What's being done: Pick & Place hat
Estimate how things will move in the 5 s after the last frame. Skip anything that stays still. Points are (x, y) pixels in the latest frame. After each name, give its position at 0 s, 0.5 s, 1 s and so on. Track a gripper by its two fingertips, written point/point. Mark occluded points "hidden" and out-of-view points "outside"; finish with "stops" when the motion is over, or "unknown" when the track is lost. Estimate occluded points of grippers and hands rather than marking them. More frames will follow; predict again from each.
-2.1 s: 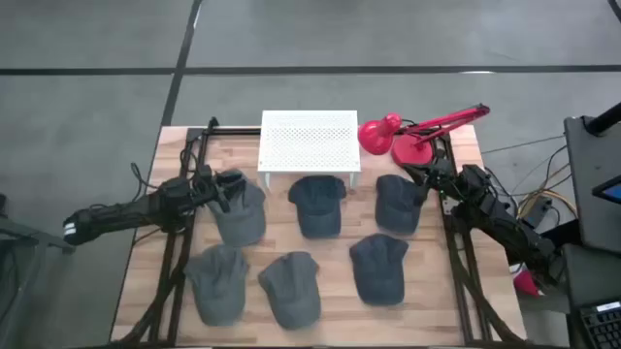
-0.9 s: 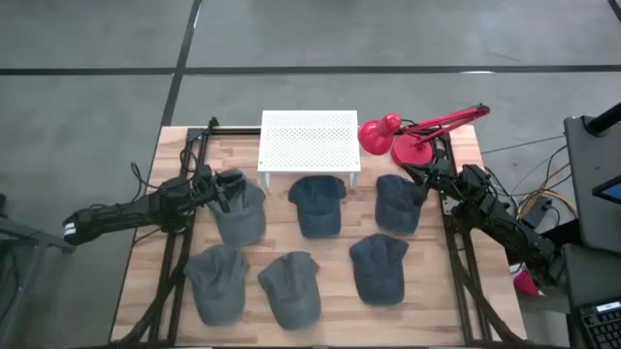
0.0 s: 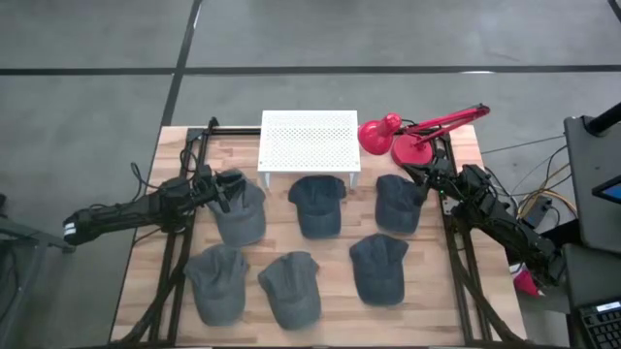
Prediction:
robot's right gripper: (401, 164)/(401, 164) (401, 164)/(401, 164) (412, 158)/(412, 158) (410, 164)/(410, 164) (414, 192)/(414, 192) (411, 199)/(412, 198) (406, 200)/(416, 197) (397, 199)/(413, 196) (395, 199)/(411, 196) (387, 208)/(403, 203) (387, 212)/(402, 205)

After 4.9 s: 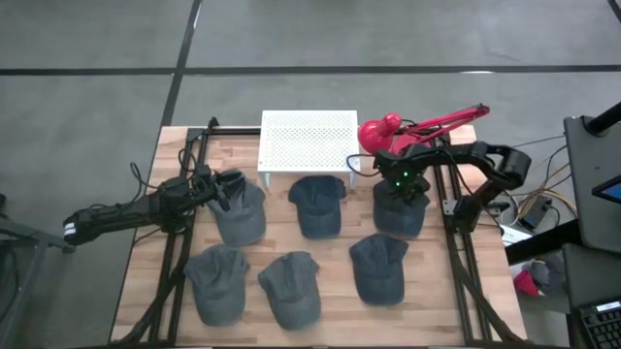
navy baseball cap: (400, 207) (398, 205) (399, 205) (402, 210) (361, 184) (341, 139) (348, 136) (346, 138) (344, 139) (344, 143) (340, 143)
robot's right gripper: (387, 213)/(403, 207) (385, 208)/(399, 200) (389, 207)/(396, 204) (398, 212)/(399, 211) (361, 182)/(361, 181) (339, 135)/(340, 134) (342, 134)/(344, 133) (340, 136)/(341, 135) (336, 139)/(339, 136) (337, 142)/(344, 136) (340, 139)/(348, 132)

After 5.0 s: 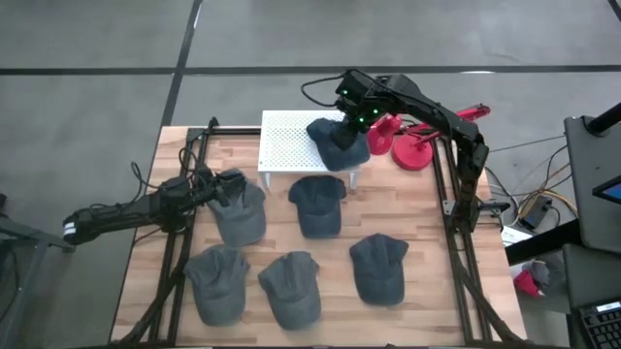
robot's right gripper: (340, 139)/(348, 132) (330, 139)/(337, 132) (309, 147)/(313, 140) (308, 142)/(312, 135) (311, 143)/(316, 137) (313, 142)/(316, 136) (342, 200)/(345, 193) (382, 241)/(387, 232) (387, 263)/(395, 247) (380, 265)/(390, 248) (378, 266)/(388, 250)

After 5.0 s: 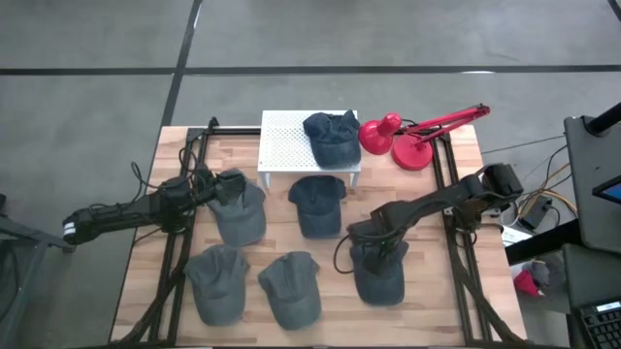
navy baseball cap: (378, 269) (376, 268) (371, 267) (357, 253) (351, 179) (344, 143) (339, 129) (339, 131) stops
robot's right gripper: (377, 266)/(387, 250) (371, 271)/(380, 256) (371, 265)/(371, 264) (358, 250)/(358, 250) (363, 171)/(364, 170) (348, 132)/(348, 131) (343, 124)/(343, 124) (340, 129)/(340, 127) (342, 128)/(344, 123) (342, 129)/(345, 120) (345, 129)/(349, 118)

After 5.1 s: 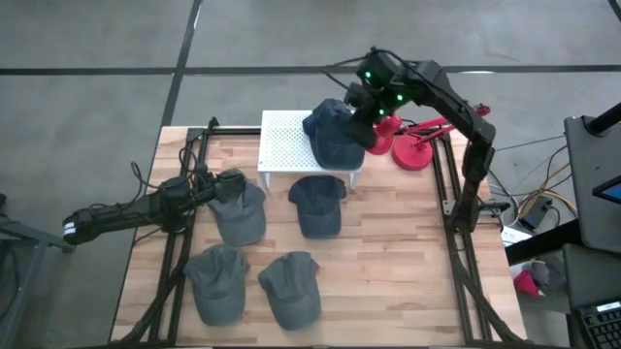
navy baseball cap: (317, 206) (317, 206) (317, 206) (317, 206) (317, 206) (317, 206) (319, 207) (330, 220) (351, 248) stops
robot's right gripper: (344, 135)/(347, 125) (333, 189)/(336, 179) (323, 216)/(328, 205) (316, 222)/(321, 211) (307, 217)/(314, 208) (312, 219)/(319, 210) (311, 214)/(317, 208) (326, 231)/(330, 226) (350, 259)/(353, 254) (350, 266)/(352, 263) (348, 247)/(350, 244)

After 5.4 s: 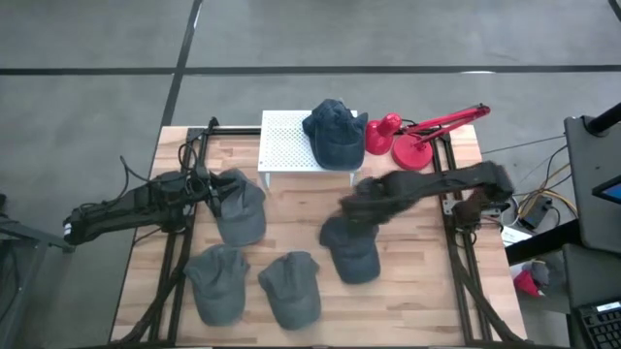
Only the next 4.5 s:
navy baseball cap: (351, 248) (351, 248) (351, 248) (351, 248) (351, 248) (351, 248) (352, 247) (355, 240) (349, 199) (343, 158)
robot's right gripper: (369, 221)/(372, 219) (359, 241)/(362, 241) (359, 244)/(368, 242) (352, 240)/(366, 237) (348, 238)/(362, 235) (346, 239)/(359, 235) (347, 247)/(359, 244) (355, 240)/(355, 240) (343, 212)/(343, 212) (349, 143)/(349, 143)

